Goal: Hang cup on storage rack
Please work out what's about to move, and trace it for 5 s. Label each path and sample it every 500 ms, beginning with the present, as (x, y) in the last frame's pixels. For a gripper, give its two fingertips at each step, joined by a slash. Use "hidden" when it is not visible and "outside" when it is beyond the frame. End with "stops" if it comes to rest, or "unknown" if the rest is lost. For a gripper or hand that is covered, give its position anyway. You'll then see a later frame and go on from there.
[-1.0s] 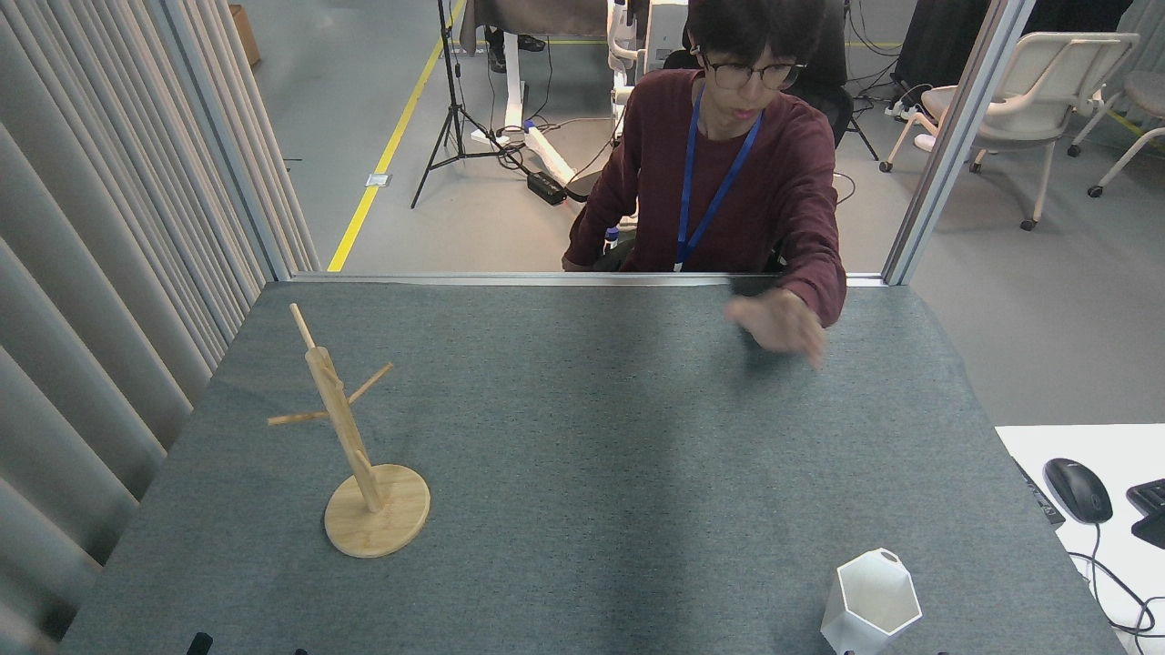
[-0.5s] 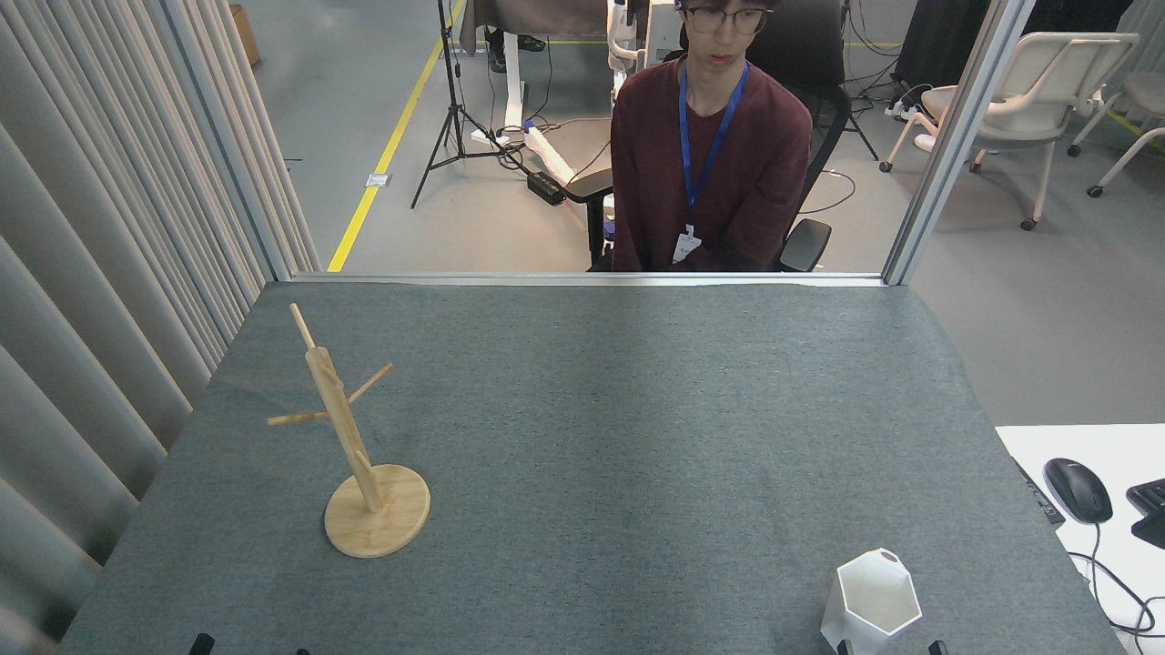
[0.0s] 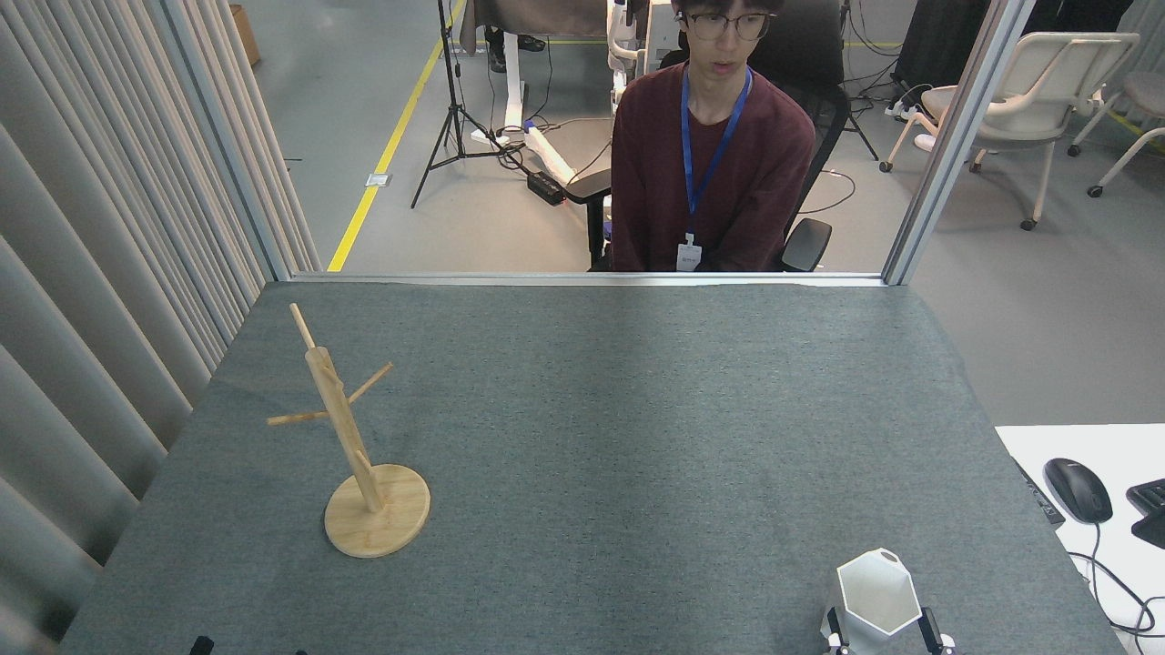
white hexagonal cup: (870, 602) (870, 602) (863, 543) (703, 489) (592, 516) (540, 536) (551, 546) (548, 563) (536, 578) (519, 593) (518, 600)
robot's left gripper: (211, 635)/(301, 646) (211, 635)/(300, 647) (265, 615)/(350, 633) (424, 583)/(501, 623) (472, 583)/(546, 631) (505, 582)/(577, 635) (504, 580)/(575, 632) (503, 574)/(575, 626) (505, 566)/(578, 618) (541, 563)/(562, 578) (544, 565)/(564, 580)
robot's right gripper: (915, 606)/(834, 608) (888, 586)/(838, 588) (875, 533)/(830, 535) (715, 478)/(669, 489) (606, 503)/(558, 523) (548, 526)/(499, 552) (574, 530)/(525, 554) (570, 550)/(519, 577) (538, 572)/(487, 602) (529, 584)/(475, 618) (550, 583)/(460, 641)

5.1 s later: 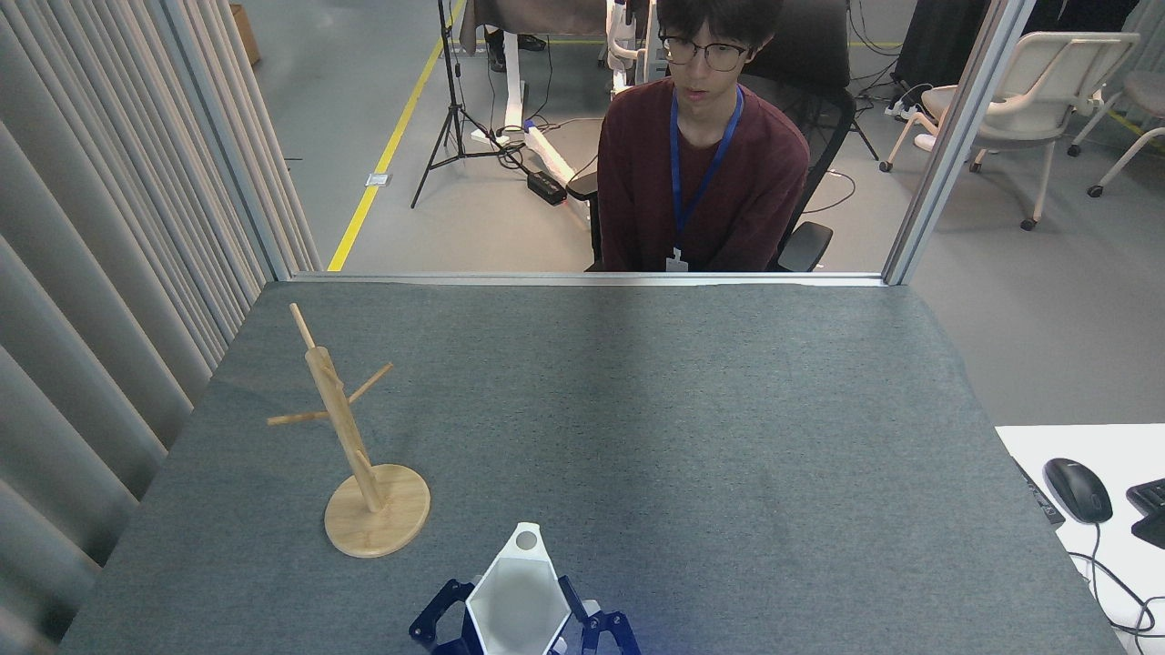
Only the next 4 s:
white hexagonal cup: (519, 600) (512, 602) (408, 570) (293, 534) (269, 501) (276, 467) (293, 457) (303, 459) (306, 464)
robot's left gripper: (543, 569)/(563, 584) (528, 575)/(550, 591) (417, 543)/(441, 553) (261, 520)/(288, 524) (260, 479)/(287, 483) (262, 449)/(289, 454) (276, 438)/(312, 446) (262, 444)/(344, 462) (242, 495)/(327, 512)
robot's right gripper: (548, 578)/(456, 637) (698, 470)/(600, 487) (935, 617)/(843, 609) (950, 628)/(858, 616) (948, 631)/(857, 619) stops

